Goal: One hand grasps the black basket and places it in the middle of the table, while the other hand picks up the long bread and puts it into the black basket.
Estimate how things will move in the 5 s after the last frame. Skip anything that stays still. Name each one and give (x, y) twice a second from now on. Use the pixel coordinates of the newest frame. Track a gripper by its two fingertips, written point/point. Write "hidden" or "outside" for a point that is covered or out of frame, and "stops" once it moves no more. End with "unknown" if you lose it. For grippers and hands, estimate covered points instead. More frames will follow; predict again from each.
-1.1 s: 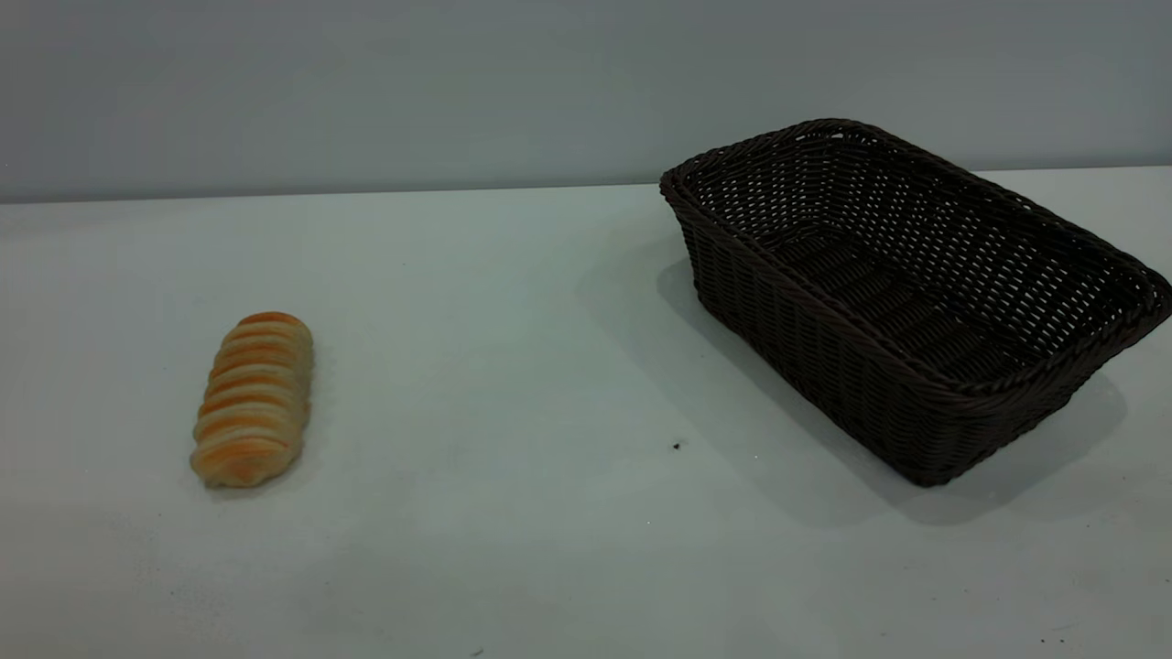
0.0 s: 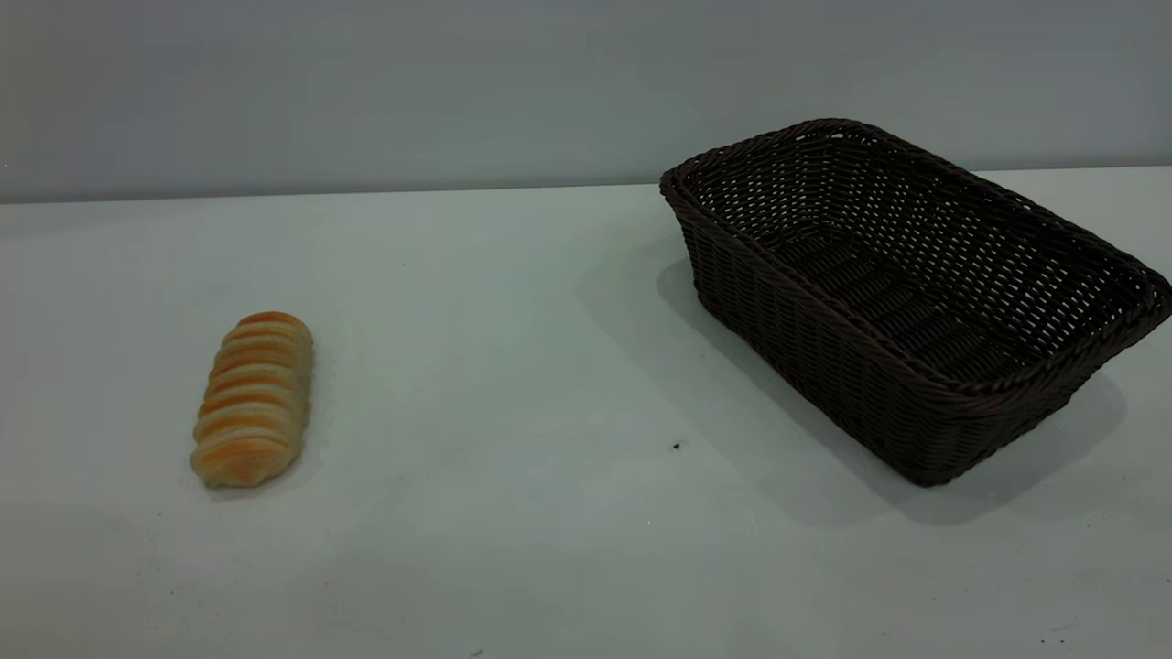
black wicker basket: (912, 302) (912, 302) (912, 302) (912, 302) (912, 302) (895, 305) (844, 312) (777, 322) (711, 331) (674, 337) (674, 337)
robot's left gripper: outside outside outside outside outside outside outside outside outside (78, 305)/(166, 300) (221, 384)/(291, 382)
robot's right gripper: outside outside outside (1075, 262)/outside (1038, 319)/(1128, 380) (1011, 380)/(1064, 425) (1007, 356)/(1019, 364) (864, 303)/(875, 305) (831, 283)/(875, 291) outside outside

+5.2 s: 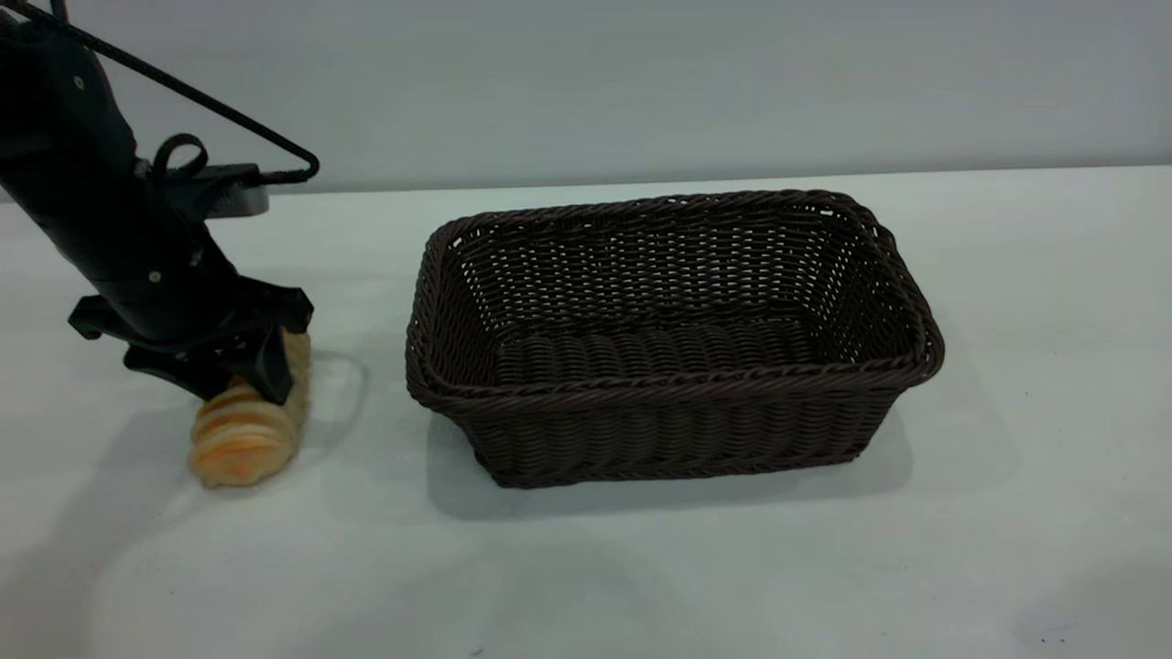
long ridged bread: (253, 399) (229, 327) (436, 163) (541, 267) (621, 346) stops
robot's left gripper: (228, 393)/(281, 394) (230, 325)/(238, 325) (447, 162)/(454, 164) (615, 290)/(628, 298) (513, 100)/(586, 152) outside outside outside outside outside outside

